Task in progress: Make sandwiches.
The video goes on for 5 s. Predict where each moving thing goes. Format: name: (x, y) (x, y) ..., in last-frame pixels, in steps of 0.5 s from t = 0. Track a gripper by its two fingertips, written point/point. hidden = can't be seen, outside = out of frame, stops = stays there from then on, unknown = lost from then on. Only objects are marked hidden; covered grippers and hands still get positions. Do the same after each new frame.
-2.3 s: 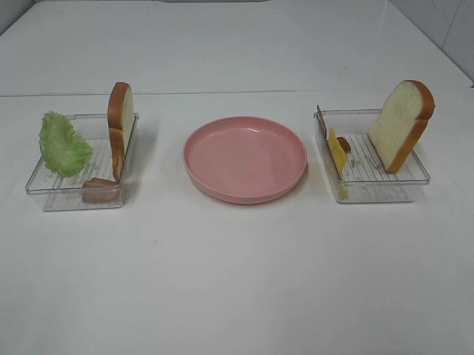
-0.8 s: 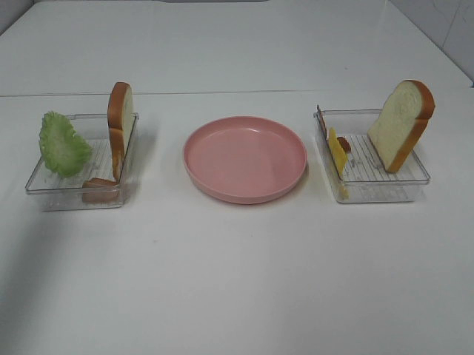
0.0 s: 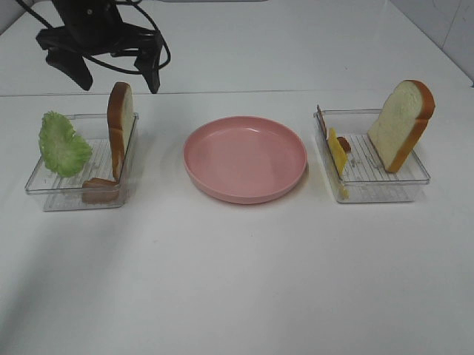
white bread slice: (121, 129) (119, 129) (118, 130) (118, 126) (138, 58) (211, 86) (266, 132) (264, 146) (259, 147) (247, 154) (243, 158)
left black gripper: (87, 89)/(155, 93) (92, 98)/(145, 104) (97, 107)/(135, 115) (103, 110)/(127, 120) (118, 35)/(143, 41) (191, 68)/(215, 69) (248, 119)/(269, 118) (244, 133)/(269, 131) (228, 138)/(274, 128) (201, 124)/(257, 114) (146, 72)/(205, 72)

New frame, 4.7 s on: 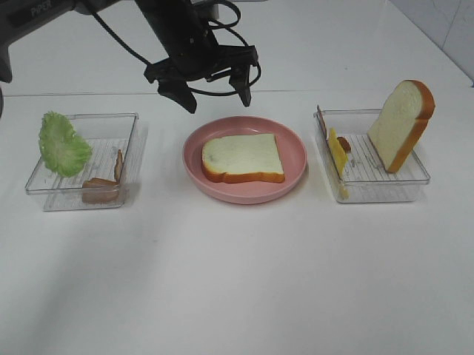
green lettuce leaf: (64, 145) (64, 145) (64, 145) (64, 145) (64, 145) (64, 145) (63, 145) (63, 122) (63, 82) (171, 78) (215, 100)
left black gripper: (193, 112)/(247, 106) (123, 52)/(185, 56) (0, 72)/(53, 76) (0, 115)/(58, 122) (13, 126)/(73, 129) (19, 137)/(74, 139) (36, 136)/(57, 139) (47, 112)/(53, 115) (51, 72)/(57, 75) (161, 70)/(166, 71) (203, 92)/(208, 93)

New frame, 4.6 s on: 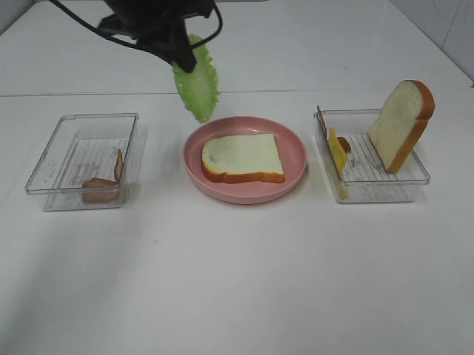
green lettuce leaf: (196, 78) (220, 106) (244, 133) (254, 145) (248, 145) (243, 150) stops
left black gripper: (186, 70)/(191, 71) (208, 98)/(213, 98) (229, 126)/(234, 126) (238, 139)/(243, 139) (219, 120)/(241, 122) (188, 89)/(241, 95) (121, 75)/(194, 83) (71, 116)/(148, 121) (68, 146)/(140, 151) (76, 171)/(141, 176) (87, 174)/(130, 177)

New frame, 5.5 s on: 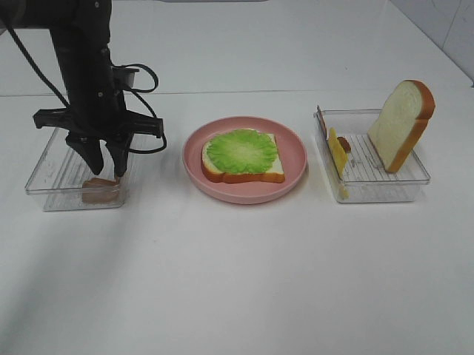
brown bacon strip: (106, 183) (106, 183) (118, 162) (177, 139) (253, 116) (280, 144) (274, 143) (268, 141) (253, 131) (247, 134) (244, 138)
left black gripper: (97, 175)/(120, 177) (113, 175)/(119, 175) (118, 149)/(123, 148) (170, 121)/(176, 120) (241, 95)/(247, 92) (275, 131)/(281, 127) (259, 133)/(265, 130) (243, 134)/(249, 131) (223, 124)/(229, 122) (218, 127)/(224, 124) (208, 114)/(229, 113)

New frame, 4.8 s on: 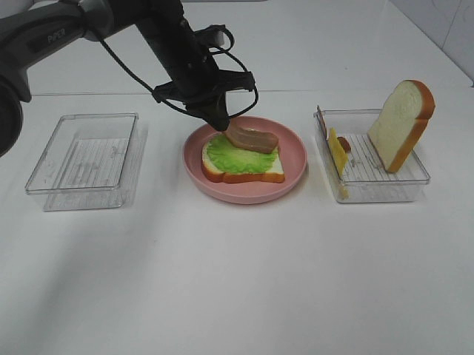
left black gripper: (221, 131)/(226, 129) (189, 90)/(232, 90) (75, 45)/(139, 48) outside outside outside outside outside outside outside outside

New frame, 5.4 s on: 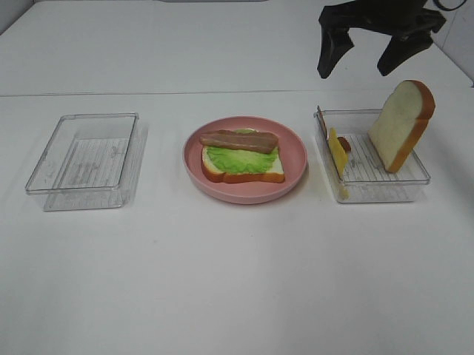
brown bacon strip: (331, 134) (331, 134) (331, 134) (331, 134) (331, 134) (332, 134) (332, 134) (329, 125) (293, 114) (240, 101) (202, 92)
right black gripper: (323, 78)/(383, 75) (305, 107)/(358, 105) (297, 118)/(346, 117) (301, 123)/(340, 122) (312, 126)/(333, 125) (316, 125)/(330, 124) (319, 125)/(325, 124) (321, 114)/(327, 113) (288, 100)/(294, 99) (238, 85)/(244, 85) (201, 73)/(207, 75)

